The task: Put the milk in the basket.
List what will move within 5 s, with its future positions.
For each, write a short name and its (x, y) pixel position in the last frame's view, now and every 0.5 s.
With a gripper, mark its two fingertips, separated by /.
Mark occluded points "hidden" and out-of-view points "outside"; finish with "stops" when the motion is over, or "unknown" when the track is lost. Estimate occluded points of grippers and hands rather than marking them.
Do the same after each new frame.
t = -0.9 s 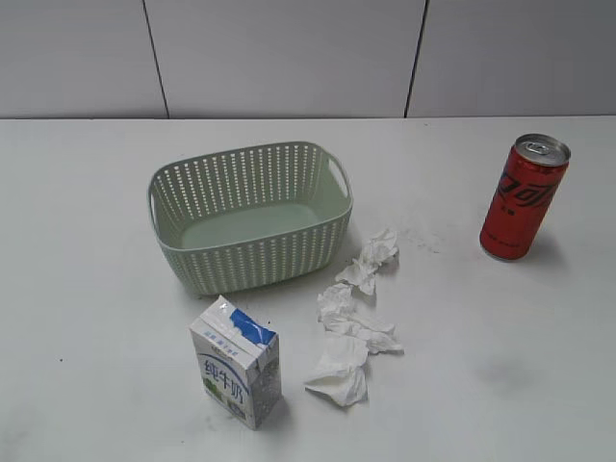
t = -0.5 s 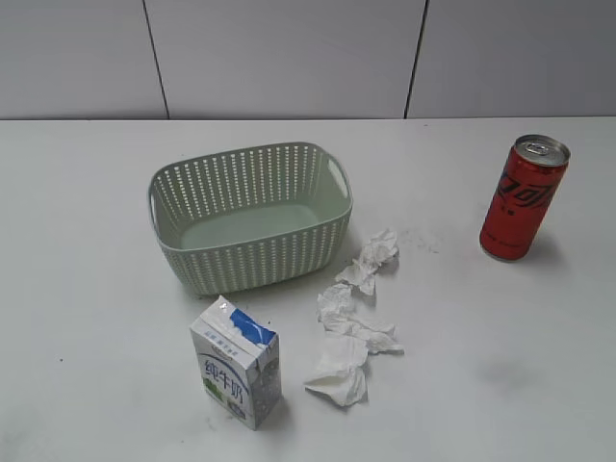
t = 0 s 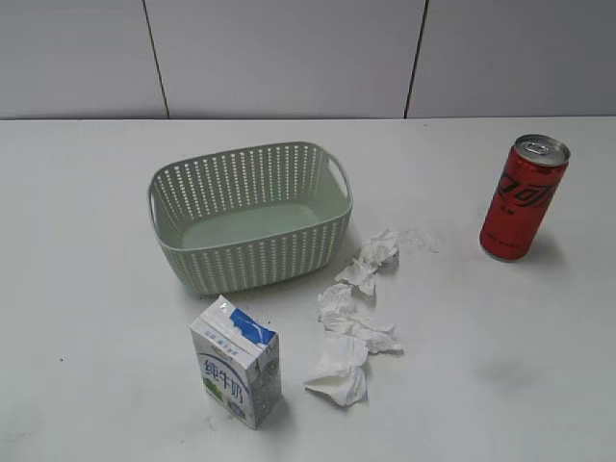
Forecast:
white and blue milk carton: (237, 363) (237, 363) (237, 363) (237, 363) (237, 363) (239, 364) (242, 365) (264, 232) (259, 221) (253, 211) (253, 204)
robot's left gripper: outside outside outside (170, 240)/(137, 326) (254, 296)/(219, 360) (265, 322)/(237, 381) (259, 342)/(241, 377) (258, 214)/(248, 256) (233, 95)/(239, 130) (250, 137)/(253, 162) (261, 181)/(265, 203)

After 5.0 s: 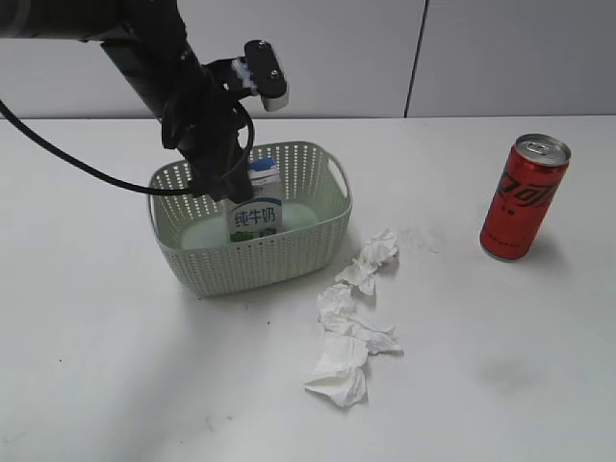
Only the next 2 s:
robot's left gripper: (261, 181)/(265, 203) (250, 96)/(270, 146) (97, 80)/(139, 108) outside/(1, 93) outside

